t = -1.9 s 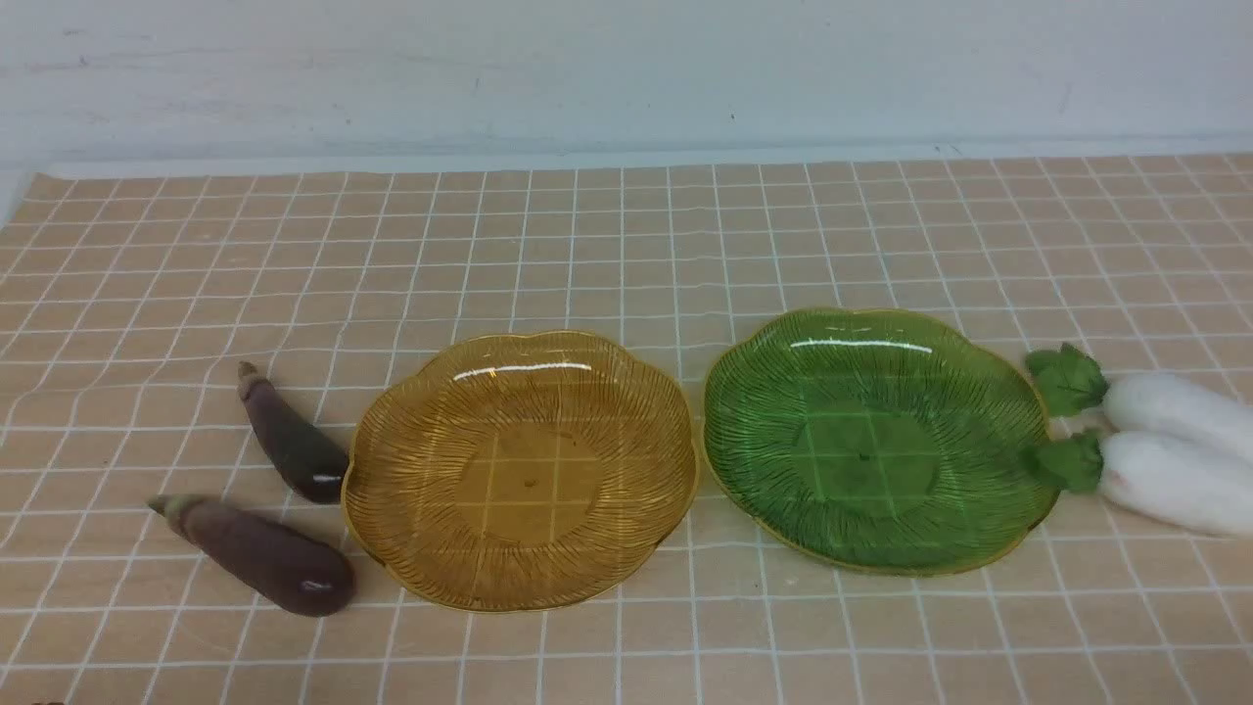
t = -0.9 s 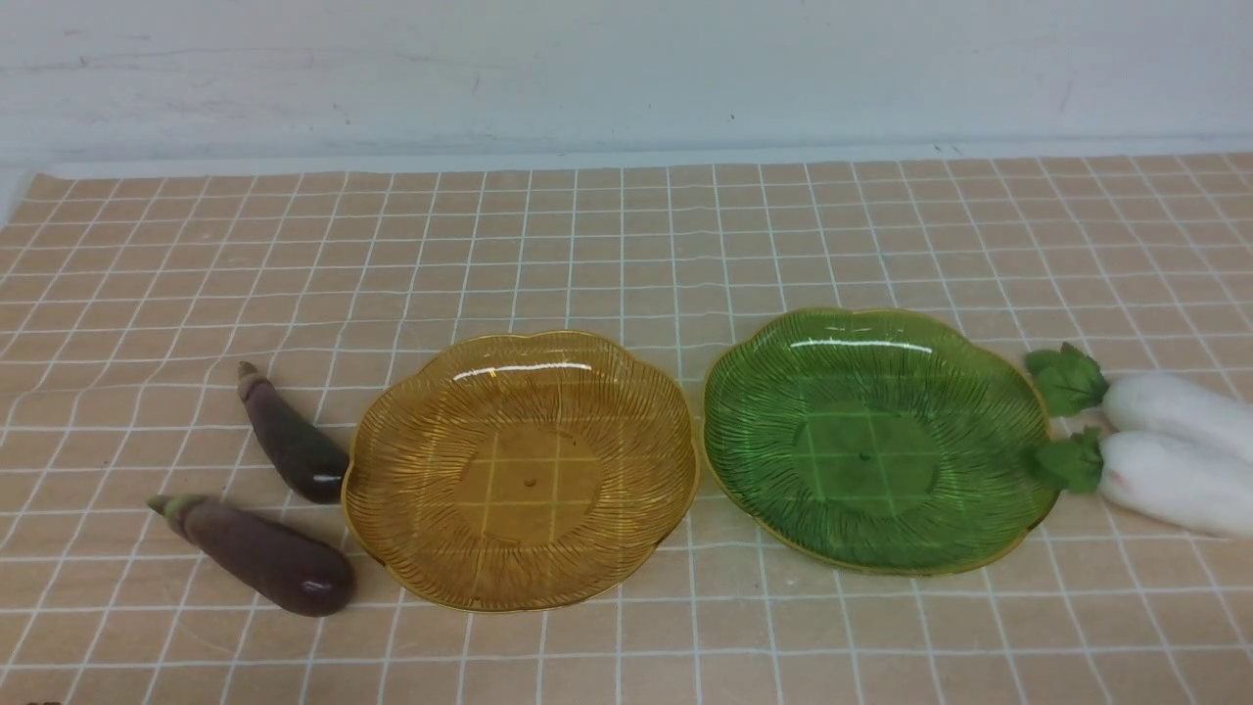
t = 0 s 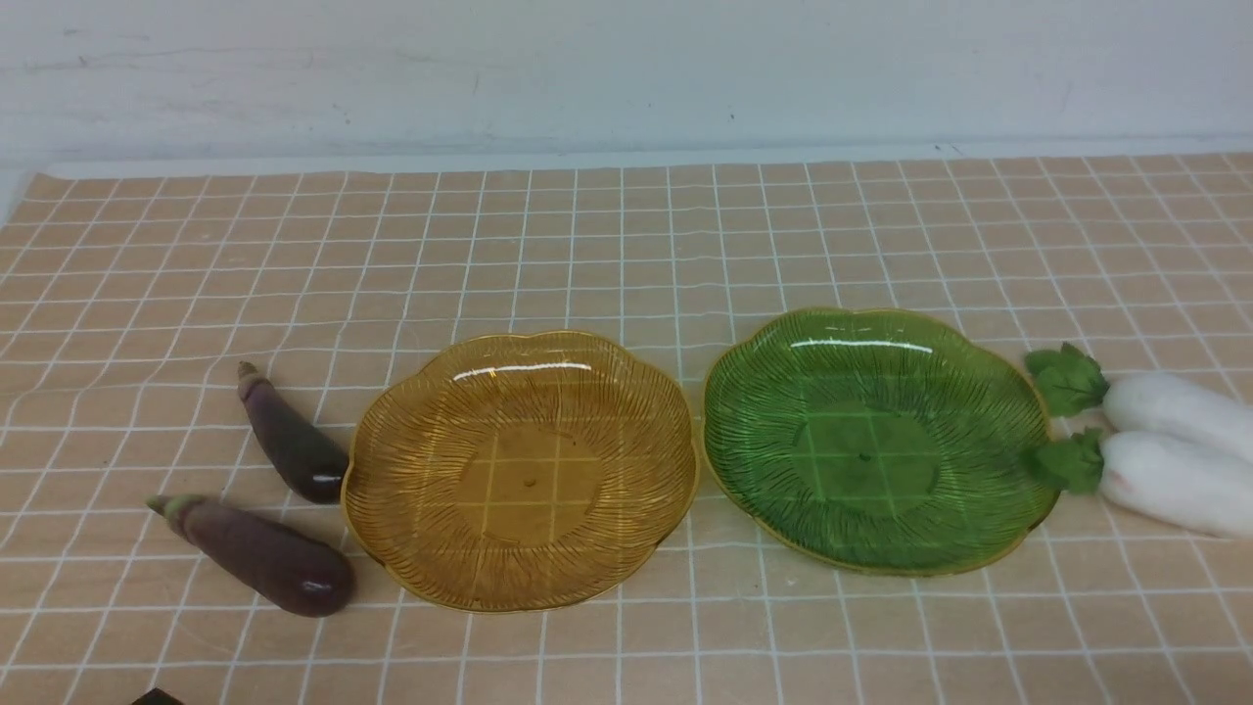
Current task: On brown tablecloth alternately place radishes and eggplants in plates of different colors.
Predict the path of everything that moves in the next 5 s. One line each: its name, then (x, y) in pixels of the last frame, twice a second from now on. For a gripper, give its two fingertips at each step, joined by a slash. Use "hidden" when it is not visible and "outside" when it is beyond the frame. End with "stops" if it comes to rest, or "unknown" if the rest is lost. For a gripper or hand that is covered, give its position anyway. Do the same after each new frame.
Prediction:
white radish with green leaves: (1167, 480) (1167, 480) (1167, 480) (1166, 478) (1164, 474) (1167, 474) (1181, 450) (1085, 355) (886, 418) (808, 456) (803, 462)
robot's right gripper: outside outside (1173, 490)/(1250, 450) (1159, 511)/(1205, 462) (1212, 372)/(1213, 371) (1152, 478)/(1198, 445) (1140, 535)/(1204, 487) (938, 362)/(1001, 357) (878, 423)/(962, 393) (1113, 394)/(1194, 354) (1132, 452)/(1197, 405)

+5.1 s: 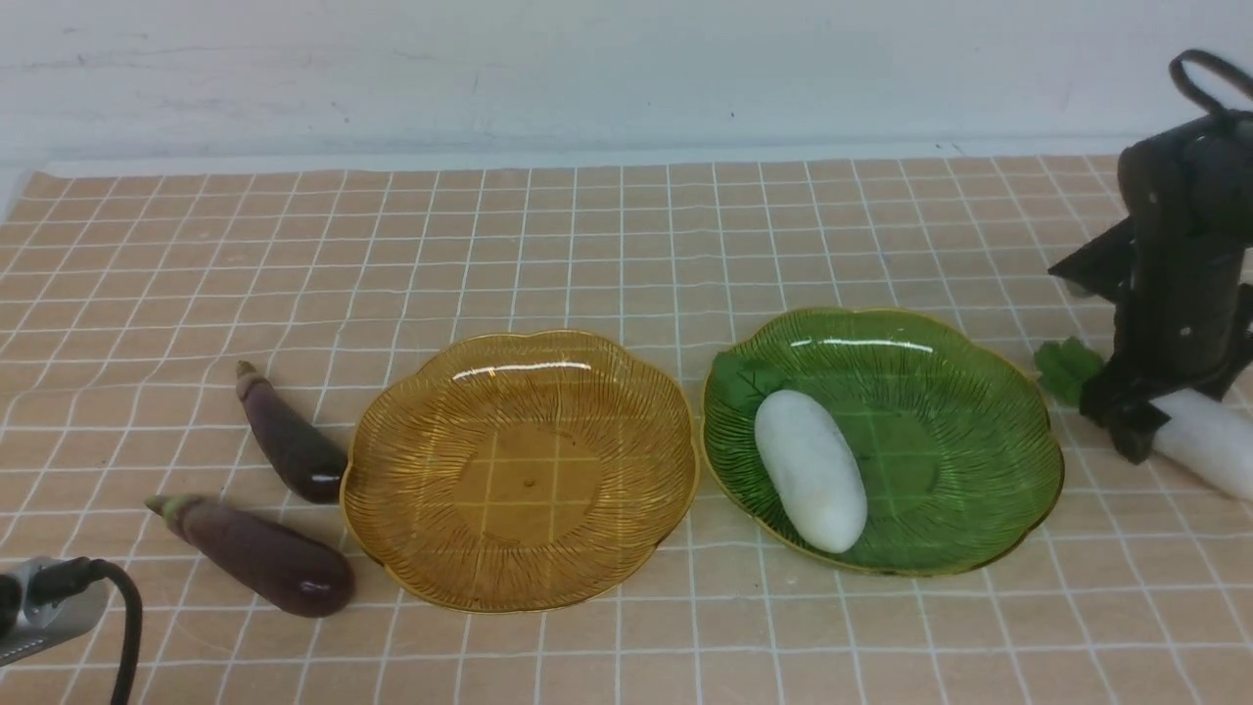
white radish with green leaves: (1179, 425) (1129, 326) (964, 375) (910, 441) (900, 447) (889, 454) stops
purple eggplant: (260, 556) (260, 556) (260, 556) (260, 556) (260, 556) (260, 556) (231, 555) (384, 468) (497, 475) (554, 492) (501, 478)
darker purple eggplant: (294, 439) (294, 439) (294, 439) (294, 439) (294, 439) (294, 439) (294, 439) (294, 439) (294, 439) (294, 439) (262, 450)
robot's left gripper: outside outside outside outside (181, 577)/(258, 536) (230, 575)/(311, 524) (220, 521)/(270, 503) (435, 478)/(485, 461) (284, 411)/(375, 381) (238, 453)/(308, 417) (247, 449)/(285, 438)
robot's right gripper: (1131, 461)/(1193, 417) (1123, 348)/(1201, 329) (879, 387)/(945, 377) (920, 310)/(977, 305) (1109, 470)/(1109, 469) stops

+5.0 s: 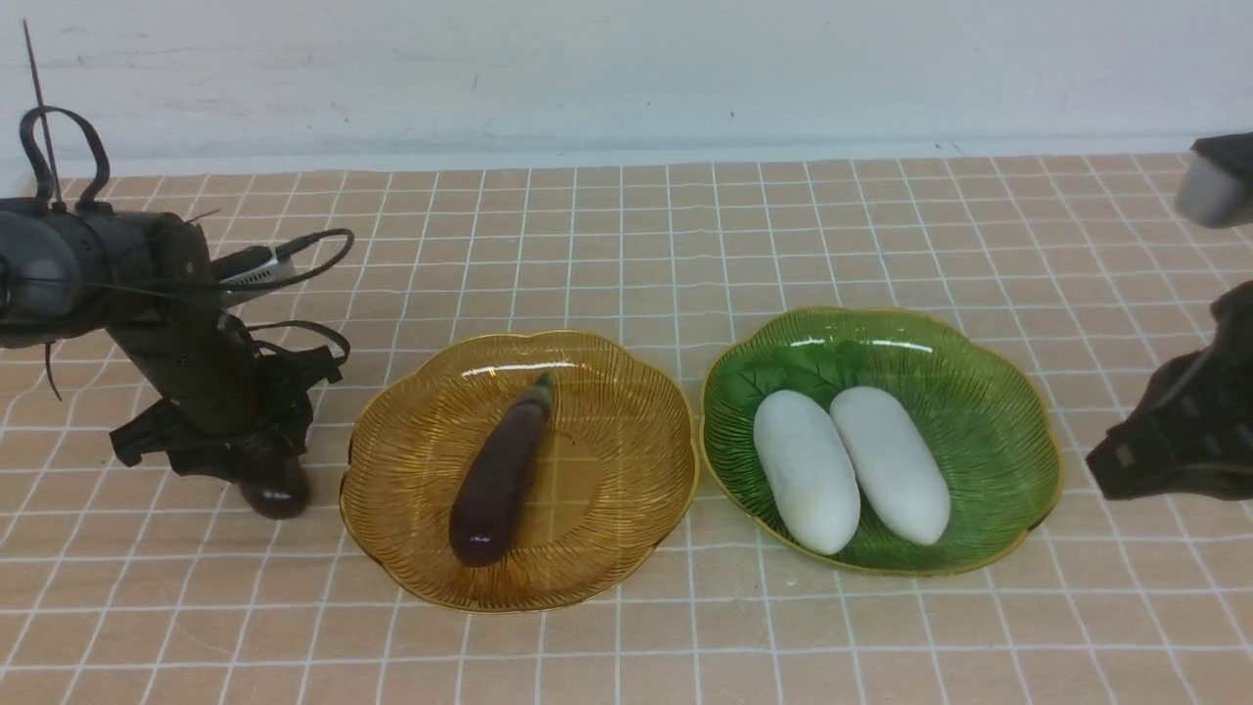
purple eggplant: (501, 478) (525, 484) (526, 484) (541, 485) (549, 486) (542, 486) stops
darker purple eggplant: (262, 450) (343, 368) (406, 435) (461, 469) stops
robot's left gripper: (247, 449)/(285, 438) (422, 405)/(460, 409) (432, 424)/(494, 437) (430, 416)/(454, 422) (436, 425)/(436, 425) (400, 409)/(400, 409) (326, 318)/(326, 318) (124, 343)/(124, 343) outside outside outside
robot's right gripper: (1108, 479)/(1109, 479) (1107, 475)/(1107, 475) (1243, 427)/(1243, 427) outside outside outside outside outside outside stops

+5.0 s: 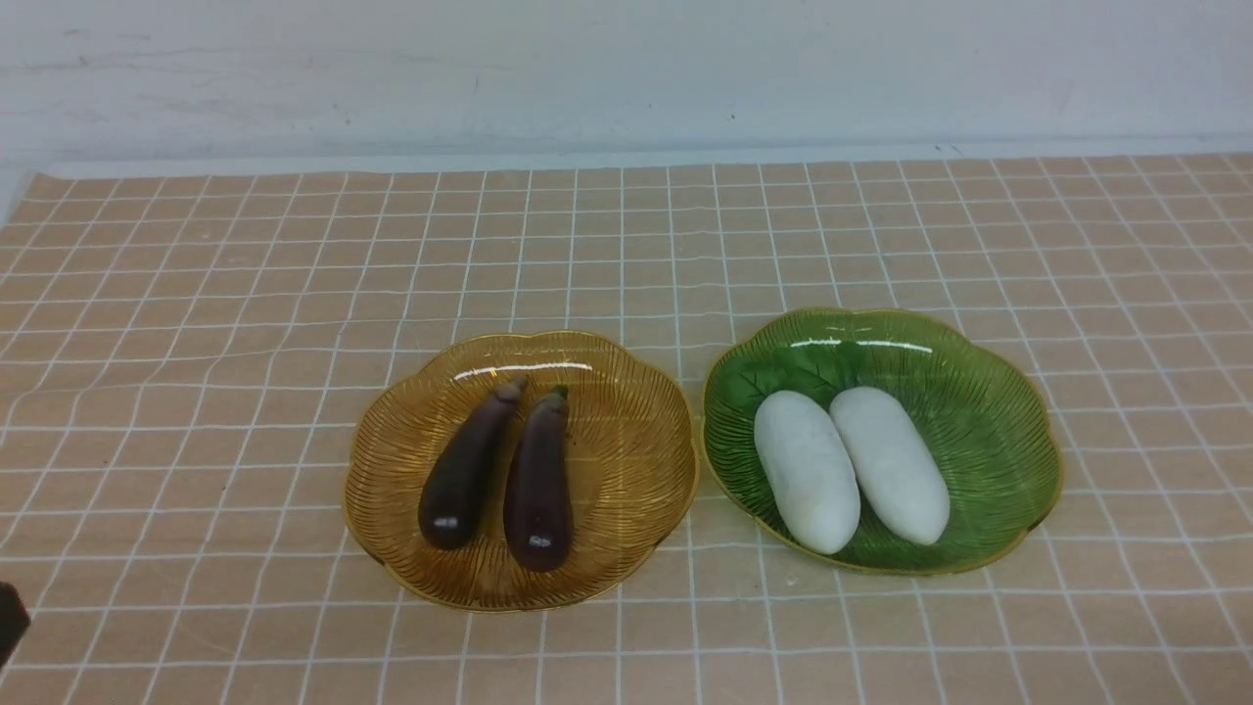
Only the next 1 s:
robot's left gripper: outside (106, 696)/(106, 696) outside

